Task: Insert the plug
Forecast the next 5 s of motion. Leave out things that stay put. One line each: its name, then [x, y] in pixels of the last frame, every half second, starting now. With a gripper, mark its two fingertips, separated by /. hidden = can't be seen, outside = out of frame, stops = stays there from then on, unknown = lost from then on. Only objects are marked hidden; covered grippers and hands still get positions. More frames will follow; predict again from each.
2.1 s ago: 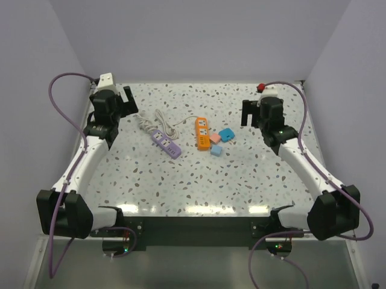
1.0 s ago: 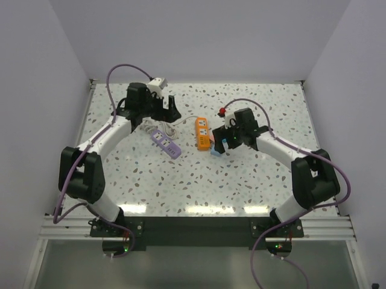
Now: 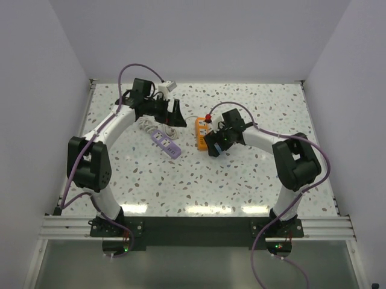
light blue cube plug: [217, 151] [217, 151] hidden [200, 130] hidden hidden [192, 119] [188, 103] [188, 101] [200, 94] [211, 96]
robot's left gripper: [174, 121]/[186, 125] [174, 123]/[186, 127] [179, 118]/[190, 119] [187, 126]/[195, 123] [194, 133]/[198, 130] [198, 134]/[199, 132] [188, 107]/[188, 107] [187, 101]/[186, 102] [188, 101]/[187, 102] [190, 104]/[187, 105] [172, 101]/[179, 101]
robot's right gripper: [209, 154]/[221, 144] [211, 157]/[221, 148] [216, 152]/[222, 146] [200, 136]/[206, 128] [196, 137]/[202, 129] [196, 139]/[211, 123] [197, 116]/[212, 110] [189, 100]/[195, 99] [189, 102]/[192, 101] [194, 99]/[196, 99] [210, 85]/[214, 85]

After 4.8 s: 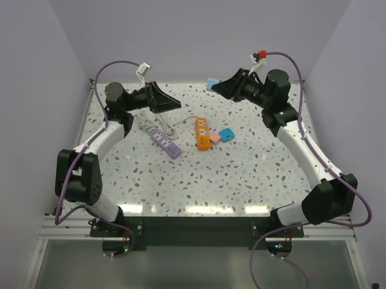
light blue cube plug: [213, 85] [209, 109] [207, 127] [210, 131] [210, 131] [209, 131] [207, 131] stops
robot's left gripper: [180, 103]/[181, 104] [173, 111]/[183, 110] [185, 123]/[195, 123] [191, 126]/[199, 125] [193, 130]/[200, 130] stops
robot's right gripper: [212, 87]/[216, 87] [209, 109]/[214, 109] [206, 126]/[211, 126] [208, 130]/[213, 130] [208, 131]/[213, 131] [206, 127]/[212, 127] [205, 130]/[210, 130] stops

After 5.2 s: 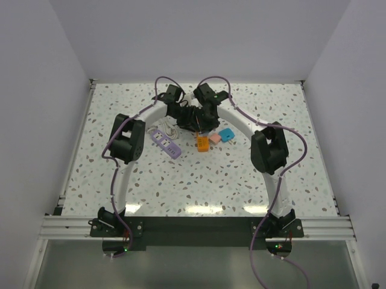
robot's left gripper: [196, 131]/[200, 131] [196, 131]/[200, 131] [196, 132]/[199, 131] [196, 132]/[199, 132] [196, 132]/[199, 132] [197, 132]/[199, 132] [197, 132]/[200, 132] [198, 133]/[201, 132] [192, 130]/[202, 129] [189, 125]/[200, 125] [188, 124]/[199, 125]
robot's right gripper: [203, 133]/[209, 131] [203, 133]/[208, 132] [203, 133]/[208, 132] [202, 132]/[208, 131] [203, 134]/[209, 133] [203, 134]/[208, 133] [200, 135]/[211, 134] [199, 126]/[215, 125] [222, 115]/[239, 116] [220, 128]/[236, 128] [220, 134]/[236, 132]

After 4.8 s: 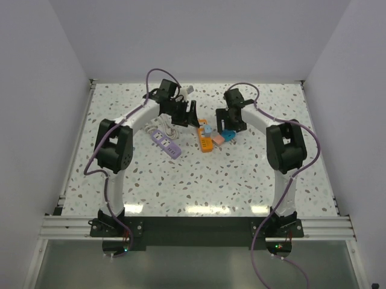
bright blue square plug: [228, 134] [228, 135] [224, 121] [211, 106] [206, 100] [203, 101] [199, 105] [197, 107] [198, 109] stops
robot's left gripper: [188, 126]/[199, 126] [188, 124]/[199, 125] [188, 118]/[198, 121] [196, 112]/[206, 115] [197, 106]/[207, 107] [199, 105]/[202, 105] [196, 111]/[198, 111] [193, 113]/[194, 113] [194, 115]/[194, 116] stops
robot's right gripper: [221, 132]/[236, 131] [221, 136]/[235, 133] [216, 125]/[231, 125] [203, 99]/[217, 105] [196, 95]/[209, 103] [193, 95]/[206, 102] [197, 98]/[209, 105] [211, 84]/[220, 86] [196, 101]/[199, 100] [197, 111]/[198, 110] [197, 112]/[198, 111]

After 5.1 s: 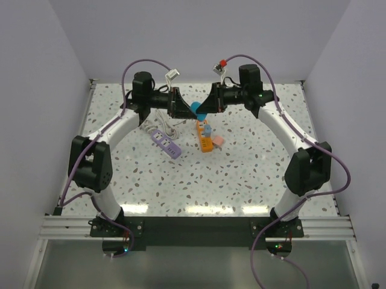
bright blue square plug: [198, 111] [191, 113] [175, 128] [173, 132] [173, 134] [174, 135] [177, 130] [181, 127] [181, 128] [180, 130] [179, 131]
purple power strip: [166, 144] [166, 144] [166, 144] [166, 144] [169, 143] [173, 141] [176, 140] stops
robot's left gripper: [195, 113]/[197, 116] [163, 111]/[175, 110] [148, 134]/[165, 129] [149, 140]/[165, 135] [154, 138]/[167, 133] [156, 137]/[168, 133] [160, 137]/[168, 135] [161, 137]/[168, 135] stops
robot's right gripper: [197, 110]/[199, 110] [193, 104]/[195, 103] [174, 127]/[176, 126] [172, 133]/[174, 132] [172, 134]/[174, 133] [173, 134]/[174, 133] [180, 126]/[182, 126] [180, 124]/[182, 123] [180, 128]/[182, 127] [179, 130]/[180, 129] [178, 133]/[179, 131]

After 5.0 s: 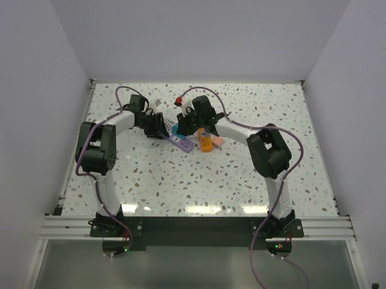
robot's left gripper: [163, 138]/[169, 136] [164, 138]/[170, 137] [159, 135]/[173, 132] [146, 128]/[162, 125] [147, 125]/[162, 122] [147, 125]/[162, 122] [150, 118]/[166, 117] [174, 113]/[190, 115] stops
robot's right gripper: [178, 133]/[179, 131] [179, 135]/[181, 133] [180, 134]/[182, 132] [177, 132]/[179, 130] [175, 140]/[183, 134] [172, 137]/[186, 127] [206, 111]/[225, 104] [222, 138]/[238, 131] [216, 144]/[230, 136] [214, 143]/[225, 135] [213, 144]/[219, 139]

